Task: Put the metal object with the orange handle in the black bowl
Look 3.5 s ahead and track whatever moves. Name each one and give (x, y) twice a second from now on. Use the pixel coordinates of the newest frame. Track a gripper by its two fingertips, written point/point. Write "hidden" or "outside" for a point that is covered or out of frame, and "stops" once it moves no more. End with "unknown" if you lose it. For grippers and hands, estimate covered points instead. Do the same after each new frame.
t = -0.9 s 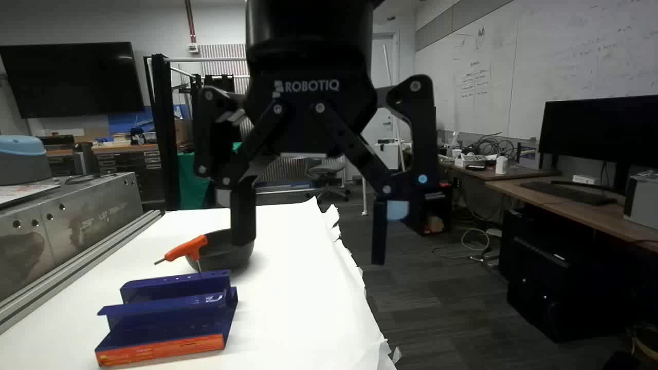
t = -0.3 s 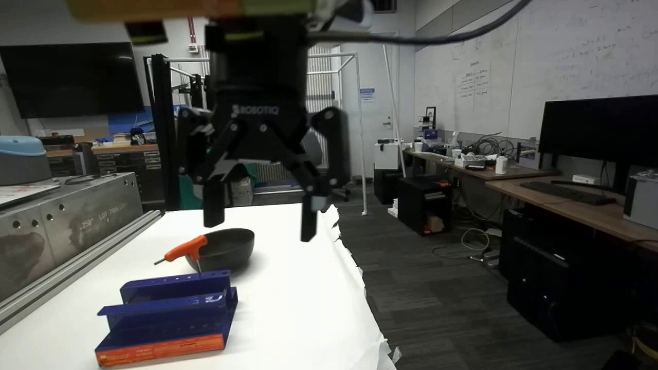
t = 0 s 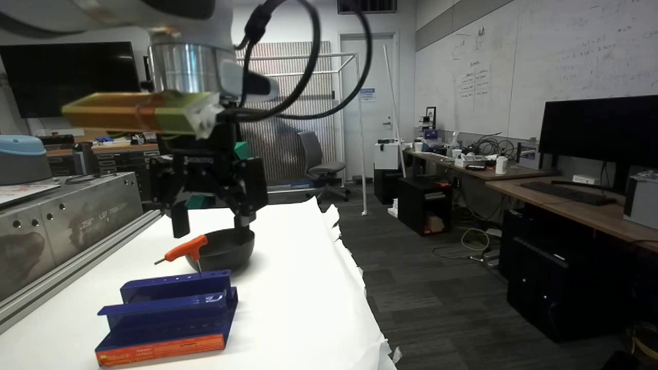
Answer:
orange-handled metal hex key: (189, 261) (189, 261) (189, 261) (190, 263) (186, 239) (183, 219) (187, 234) (190, 247)
gripper: (242, 244)/(185, 238) (206, 258)/(163, 253) (200, 253)/(160, 248) (206, 258)/(185, 256) (208, 254)/(201, 252) (189, 199)/(182, 197) (202, 193)/(195, 189) (202, 244)/(196, 239)

